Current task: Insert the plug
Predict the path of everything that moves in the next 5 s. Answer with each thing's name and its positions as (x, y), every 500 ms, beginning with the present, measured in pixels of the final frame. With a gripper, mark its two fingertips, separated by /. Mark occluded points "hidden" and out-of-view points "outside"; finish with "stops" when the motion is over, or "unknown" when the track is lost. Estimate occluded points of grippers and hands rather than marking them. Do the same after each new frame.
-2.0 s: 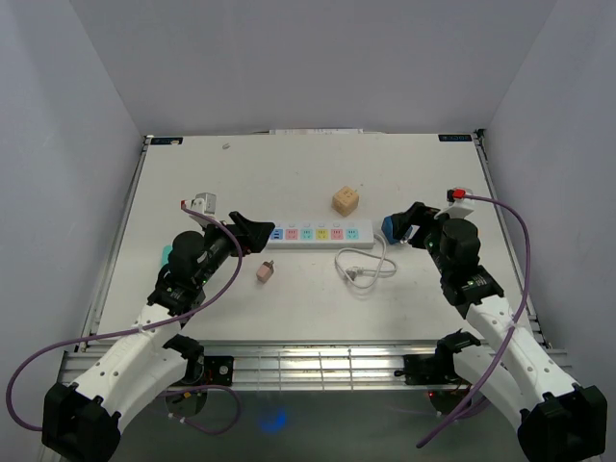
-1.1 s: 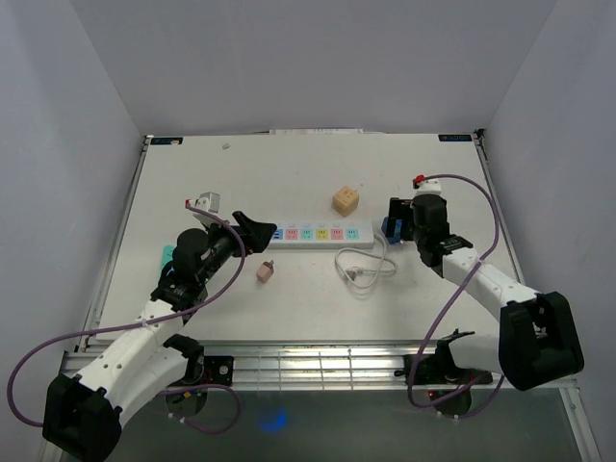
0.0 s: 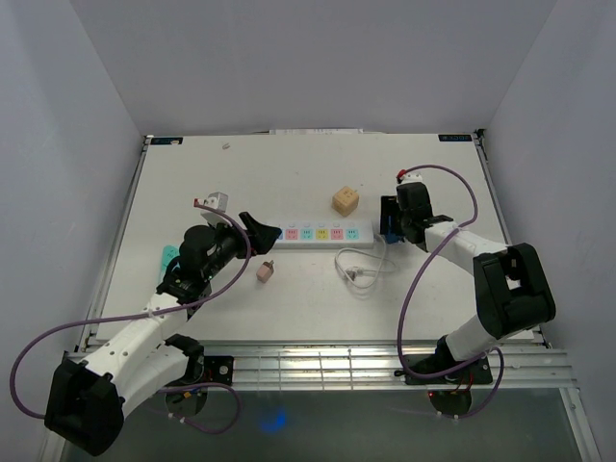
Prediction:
blue cube plug adapter: (394, 229) (391, 227) (370, 231) (344, 243) (332, 249) (323, 254) (323, 253) (326, 252) (327, 252) (328, 249) (328, 247)
robot's left gripper: (257, 232)/(279, 229) (263, 232)/(284, 229) (276, 236)/(296, 232) (285, 233)/(302, 231) (298, 236)/(313, 235) (303, 241)/(319, 239) (309, 244)/(324, 242) (313, 250)/(328, 247) (318, 250)/(329, 248) (319, 249)/(330, 250) (319, 243)/(330, 247)
robot's right gripper: (385, 225)/(409, 224) (384, 224)/(406, 223) (364, 230)/(385, 225) (337, 244)/(357, 234) (324, 254)/(342, 241) (317, 259)/(334, 244) (317, 257)/(335, 243) (318, 255)/(336, 241) (318, 255)/(336, 241) (315, 258)/(340, 238) (317, 257)/(339, 235)

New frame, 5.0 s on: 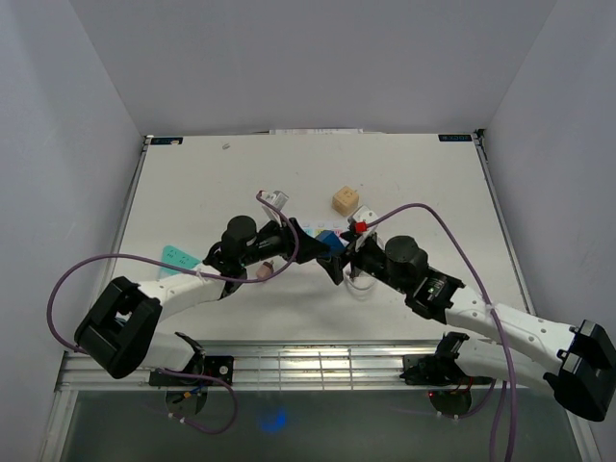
blue cube plug adapter: (328, 246) (321, 249) (319, 262) (318, 268) (318, 271) (318, 274) (318, 275) (323, 269) (337, 251) (355, 232) (359, 222)
robot's left gripper: (319, 242)/(329, 247) (312, 242)/(321, 250) (317, 254)/(318, 269) (316, 256)/(317, 272) (315, 259)/(316, 275) (318, 263)/(319, 279) (317, 264)/(319, 280) (310, 252)/(316, 275) (287, 229)/(305, 245) (279, 232)/(298, 240) (278, 232)/(297, 238)
robot's right gripper: (317, 257)/(339, 235) (323, 253)/(340, 231) (326, 265)/(336, 241) (321, 274)/(327, 250) (319, 273)/(324, 250) (317, 272)/(322, 253) (316, 276)/(318, 261) (313, 274)/(317, 259) (323, 254)/(336, 241) (351, 227)/(372, 224) (355, 213)/(378, 212)

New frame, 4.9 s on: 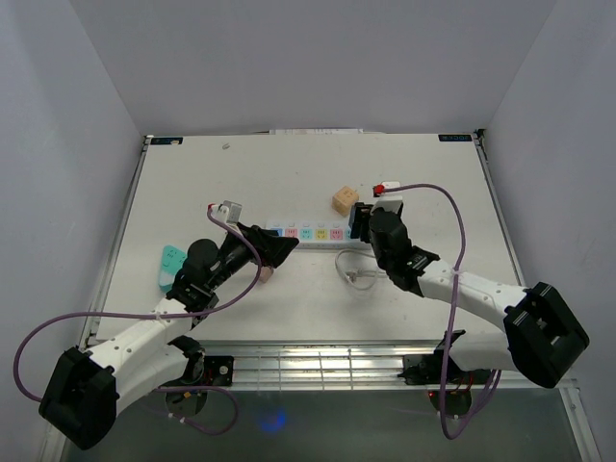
robot's right gripper: (356, 215)/(379, 214) (345, 217)/(367, 214) (346, 220)/(369, 218) (346, 218)/(369, 216) (344, 218)/(366, 215) (342, 217)/(365, 215) (342, 219)/(365, 217) (344, 223)/(367, 224) (344, 228)/(367, 231) (343, 227)/(365, 234) (340, 224)/(360, 232)

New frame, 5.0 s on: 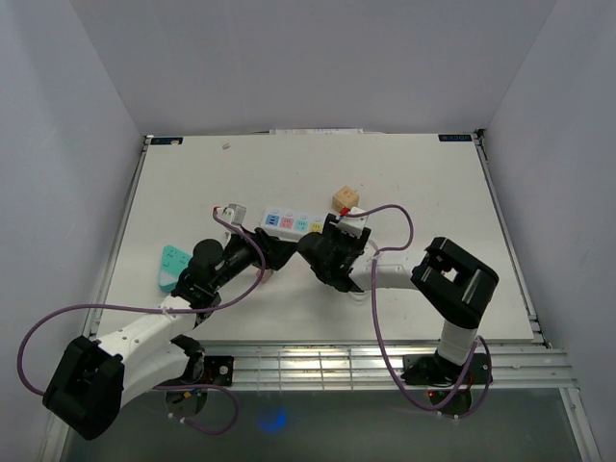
blue cube plug adapter: hidden hidden hidden (350, 231) (361, 229) hidden hidden (365, 231) stops
white power strip: (314, 228) (313, 228) (311, 227) (317, 237) (328, 234) stops
robot's right gripper: (340, 224)/(360, 232) (334, 226)/(355, 230) (333, 225)/(354, 230) (342, 232)/(364, 234) (352, 228)/(375, 231) (352, 233)/(384, 233) (325, 201)/(357, 203) (321, 203)/(349, 214) (326, 204)/(351, 217) (333, 191)/(355, 207) (336, 197)/(354, 211)

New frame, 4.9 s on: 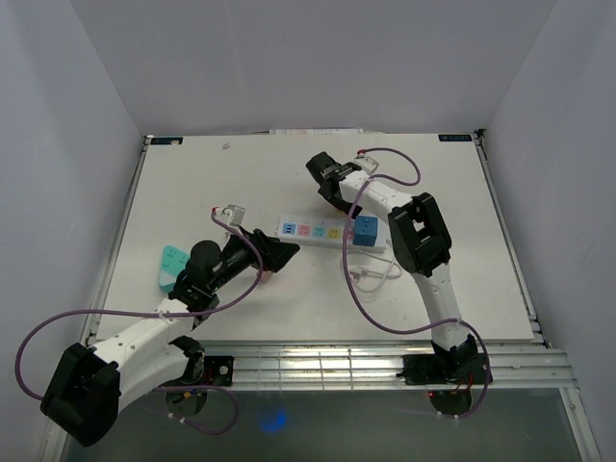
tan cube plug adapter: (346, 200) (341, 196) (342, 209) (343, 233) (338, 241) (330, 252) (327, 258) (324, 259) (323, 259) (324, 260) (330, 259)
robot's left gripper: (280, 239)/(298, 245) (280, 240)/(299, 246) (280, 236)/(298, 247) (290, 238)/(306, 255) (305, 239)/(327, 265) (305, 240)/(329, 267) (313, 248)/(333, 274) (315, 252)/(331, 272) (313, 252)/(329, 272) (315, 252)/(331, 271) (322, 251)/(339, 269)
robot's right gripper: (334, 196)/(356, 212) (334, 195)/(351, 205) (333, 203)/(352, 213) (332, 225)/(351, 235) (326, 232)/(342, 245) (318, 242)/(336, 256) (314, 251)/(332, 264) (313, 252)/(330, 266) (309, 248)/(331, 264) (319, 239)/(343, 255) (328, 215)/(355, 225)

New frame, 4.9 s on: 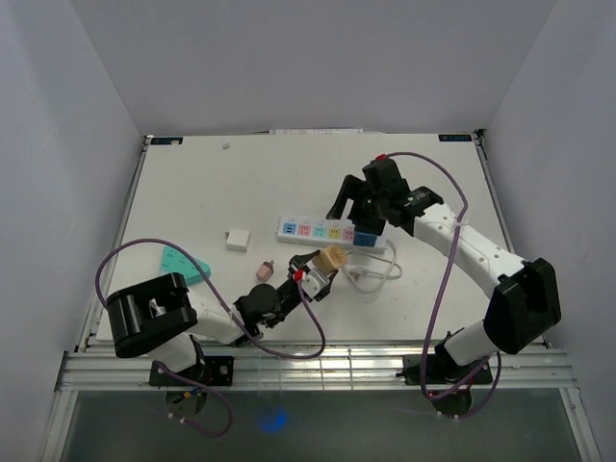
tan cube plug adapter: (330, 259) (331, 259) (331, 259) (329, 257) (324, 255) (321, 253) (317, 229) (316, 200) (323, 211) (330, 222) (333, 227)
robot's left gripper: (322, 251)/(338, 269) (322, 250)/(338, 268) (321, 250)/(338, 268) (319, 247)/(336, 265) (318, 246)/(335, 263) (315, 246)/(332, 263) (299, 232)/(327, 255) (295, 237)/(323, 256) (298, 240)/(326, 260) (287, 232)/(315, 245) (282, 235)/(307, 244)
robot's right gripper: (327, 217)/(353, 228) (324, 222)/(350, 224) (327, 241)/(348, 237) (318, 251)/(338, 243) (318, 256)/(333, 249) (315, 256)/(330, 249) (314, 240)/(328, 230) (314, 206)/(322, 186) (334, 235)/(338, 217) stops

